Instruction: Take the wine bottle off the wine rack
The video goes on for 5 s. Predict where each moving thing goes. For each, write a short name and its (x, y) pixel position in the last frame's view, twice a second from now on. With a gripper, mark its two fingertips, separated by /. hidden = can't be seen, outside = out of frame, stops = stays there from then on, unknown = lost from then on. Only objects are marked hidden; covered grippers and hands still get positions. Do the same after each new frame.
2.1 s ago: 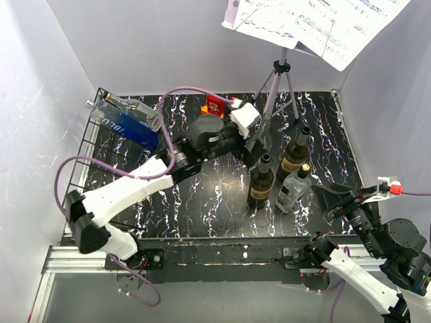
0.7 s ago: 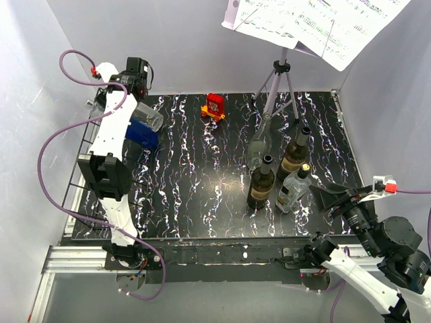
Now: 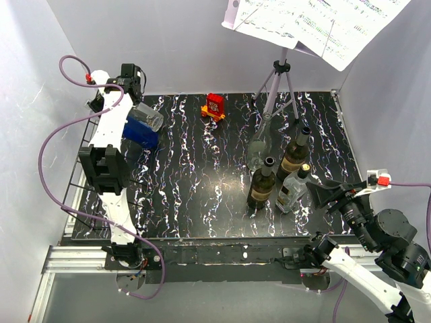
blue glass bottle: (125, 125) (125, 125) (125, 125) (126, 125) (128, 124) (130, 123) (131, 123) (132, 122) (139, 123) (166, 132) (195, 138)
robot's left gripper: (102, 124)/(117, 108) (104, 125)/(117, 110) (105, 127)/(117, 111) (107, 124)/(116, 112) (110, 122)/(120, 110) (115, 115)/(126, 104) (118, 120)/(130, 109) (119, 118)/(132, 109) (128, 112)/(143, 105) (151, 119)/(168, 115) (198, 133)/(214, 138)
robot's right gripper: (308, 182)/(324, 179) (308, 181)/(323, 179) (308, 180)/(324, 178) (309, 180)/(324, 178) (309, 179)/(325, 177) (310, 180)/(325, 177) (308, 180)/(323, 178) (306, 180)/(320, 178) (305, 180)/(320, 177) (302, 176)/(317, 173) (301, 176)/(316, 173)

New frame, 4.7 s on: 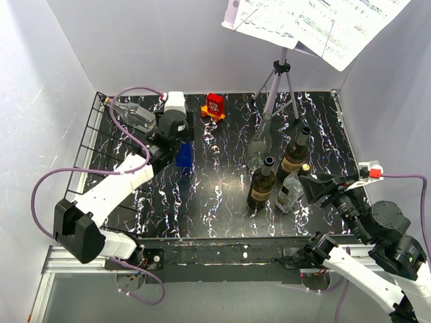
blue glass bottle: (181, 137) (204, 139) (227, 140) stops
robot's left gripper: (171, 125)/(188, 125) (213, 128)/(227, 135) (222, 129)/(235, 137) (218, 105)/(240, 119) (197, 76)/(226, 84) (130, 100)/(145, 89) (105, 102)/(115, 88) (110, 111)/(119, 99) (112, 111)/(118, 102) (114, 106)/(118, 100) (118, 103)/(123, 97)
robot's right gripper: (301, 176)/(316, 173) (301, 176)/(316, 173) (301, 176)/(316, 173) (299, 176)/(314, 173) (299, 176)/(314, 173) (299, 177)/(314, 174) (299, 177)/(314, 174) (300, 174)/(315, 172) (294, 172)/(311, 170) stops

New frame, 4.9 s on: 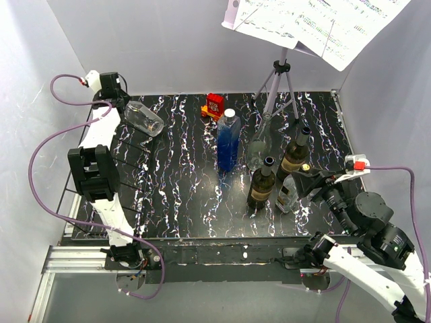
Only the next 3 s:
clear corked bottle: (140, 116) (148, 116) (158, 130) (181, 166) (208, 178) (221, 184) (222, 188)
robot's left gripper: (117, 104)/(122, 98) (132, 98)/(139, 94) (144, 107)/(152, 106) (178, 145)/(185, 148) (206, 154)/(212, 160) (222, 153)/(229, 161) (214, 137)/(231, 157)
robot's right gripper: (293, 171)/(310, 168) (298, 172)/(314, 169) (298, 172)/(314, 169) (301, 176)/(317, 173) (305, 175)/(321, 172) stops

